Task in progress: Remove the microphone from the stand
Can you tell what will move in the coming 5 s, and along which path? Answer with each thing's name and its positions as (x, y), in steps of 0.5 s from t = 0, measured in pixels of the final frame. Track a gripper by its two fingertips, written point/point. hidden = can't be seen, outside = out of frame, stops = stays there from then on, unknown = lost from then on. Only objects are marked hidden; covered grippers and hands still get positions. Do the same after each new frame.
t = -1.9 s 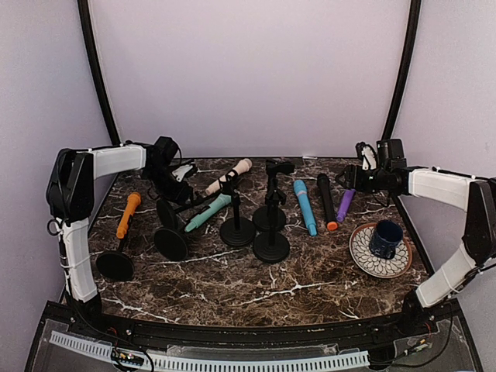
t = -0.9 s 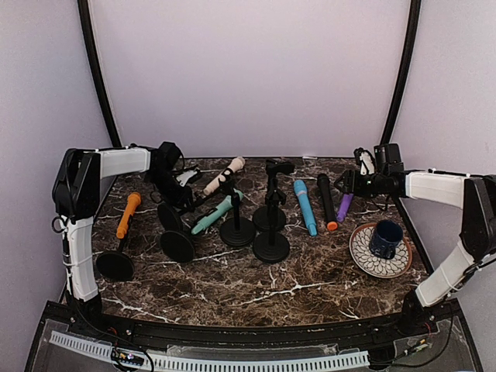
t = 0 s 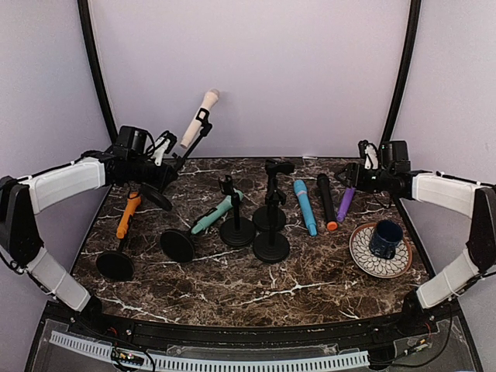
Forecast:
pale pink microphone: (200, 118) (229, 76) (241, 84) (252, 93) (258, 99) (260, 106) (251, 126) (249, 140) (228, 164) (218, 169) (216, 170)
black stand of the pink microphone: (175, 167) (200, 150) (211, 163) (222, 177) (226, 183) (228, 186) (249, 205) (255, 221) (245, 236) (241, 234) (240, 233)
left gripper: (175, 176)/(175, 170) (200, 164)/(197, 159) (210, 179)/(206, 174) (220, 195)/(216, 189) (223, 201)/(220, 194) (224, 204)/(220, 199) (227, 207)/(215, 189) (219, 208)/(202, 188) (208, 203)/(195, 192) (205, 193)/(194, 187) (209, 201)/(199, 192)
right gripper: (336, 178)/(334, 174) (310, 144)/(316, 142) (288, 138)/(294, 135) (267, 131)/(272, 128) (258, 127)/(264, 123) (259, 126)/(265, 123) (260, 142)/(264, 139) (261, 157)/(265, 152) (243, 182)/(247, 175) (232, 186)/(237, 179) (230, 186)/(236, 178)

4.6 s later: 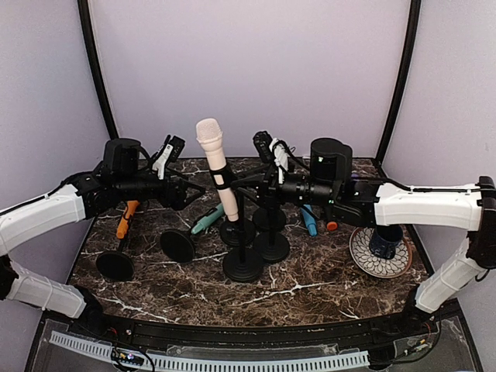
pale pink microphone: (217, 168) (216, 171) (216, 174) (213, 177) stops
left gripper: (205, 191)/(195, 184) (211, 205)/(201, 195) (216, 220)/(207, 205) (222, 227)/(213, 217) (224, 232)/(216, 223) (225, 235)/(220, 228) (230, 238)/(226, 231) (237, 236)/(233, 230) (238, 235)/(234, 230) (230, 229)/(225, 224) (217, 217)/(210, 214)
right gripper: (231, 185)/(236, 178) (230, 187)/(235, 178) (230, 189)/(234, 178) (231, 182)/(243, 161) (220, 175)/(235, 154) (204, 169)/(220, 150) (195, 164)/(211, 148) (196, 164)/(213, 148) (198, 166)/(216, 148) (206, 175)/(221, 159) (219, 190)/(229, 176)

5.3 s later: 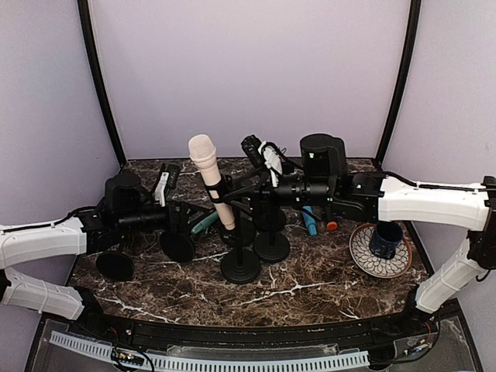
pale pink microphone: (212, 181) (215, 178) (218, 175) (220, 176) (221, 178) (222, 178) (222, 177) (223, 178) (224, 178) (222, 179) (219, 180)
left gripper: (212, 212)/(205, 208) (212, 223)/(204, 210) (214, 234)/(206, 212) (218, 242)/(215, 219) (229, 251)/(227, 232) (240, 251)/(237, 236) (243, 249)/(240, 235) (244, 248)/(240, 234) (245, 247)/(240, 233) (238, 246)/(233, 238) (234, 248)/(229, 241)
right gripper: (224, 197)/(232, 183) (227, 193)/(234, 183) (231, 190)/(237, 183) (234, 190)/(239, 184) (235, 192)/(240, 185) (237, 192)/(241, 185) (237, 192)/(242, 185) (238, 192)/(242, 185) (239, 192)/(243, 185) (237, 194)/(242, 187) (234, 195)/(239, 188)

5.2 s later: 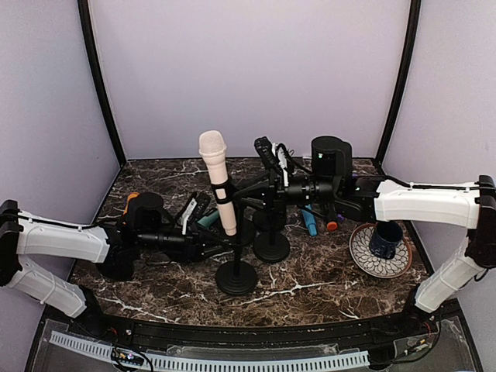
left gripper: (235, 248)/(229, 241) (228, 248)/(222, 238) (228, 247)/(223, 237) (235, 245)/(230, 239) (232, 243)/(227, 238) (221, 232)/(217, 228) (219, 243)/(216, 230) (221, 256)/(221, 236) (230, 257)/(229, 239) (238, 258)/(237, 241) (238, 251)/(236, 238)

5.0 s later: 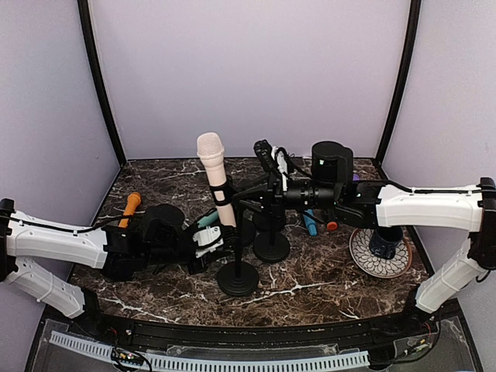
black stand of the pink microphone: (236, 246) (236, 244) (235, 245) (235, 245) (235, 245) (236, 246) (236, 244) (236, 240) stops
left gripper: (238, 250)/(236, 238) (227, 253)/(223, 244) (226, 250)/(221, 240) (228, 245)/(224, 238) (232, 244)/(227, 238) (231, 245)/(226, 238) (217, 240)/(211, 233) (208, 230)/(200, 225) (198, 221)/(190, 217) (193, 209)/(177, 200) (202, 210)/(188, 196)
right gripper: (232, 198)/(236, 191) (233, 196)/(238, 189) (233, 198)/(238, 191) (233, 198)/(238, 191) (233, 198)/(238, 191) (234, 198)/(238, 191) (233, 197)/(238, 189) (231, 195)/(237, 184) (229, 192)/(235, 179) (229, 190)/(241, 169) (227, 185)/(239, 161)

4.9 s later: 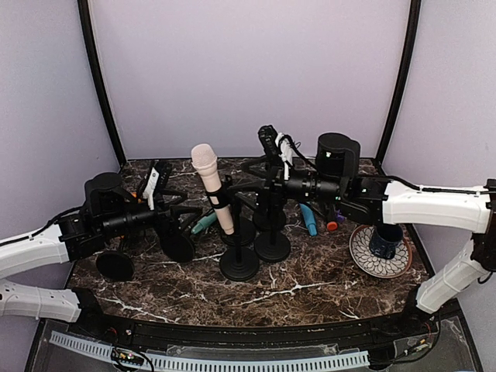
pale pink microphone: (213, 188) (213, 188) (213, 188) (217, 188) (219, 191) (226, 206) (226, 205) (232, 204) (242, 205) stops
left gripper: (202, 210)/(188, 196) (204, 210)/(193, 197) (198, 213)/(183, 199) (197, 212)/(181, 198) (196, 211)/(180, 198) (202, 215)/(186, 201) (225, 225)/(213, 212) (239, 222)/(226, 209) (249, 219)/(234, 207) (248, 229)/(236, 217) (244, 227)/(235, 218)
right gripper: (230, 189)/(241, 165) (202, 156)/(221, 134) (189, 167)/(208, 149) (197, 165)/(218, 148) (198, 170)/(219, 151) (197, 171)/(217, 152) (201, 166)/(225, 152) (210, 180)/(234, 166) (219, 178)/(240, 167) (227, 183)/(247, 171) (231, 183)/(250, 171)

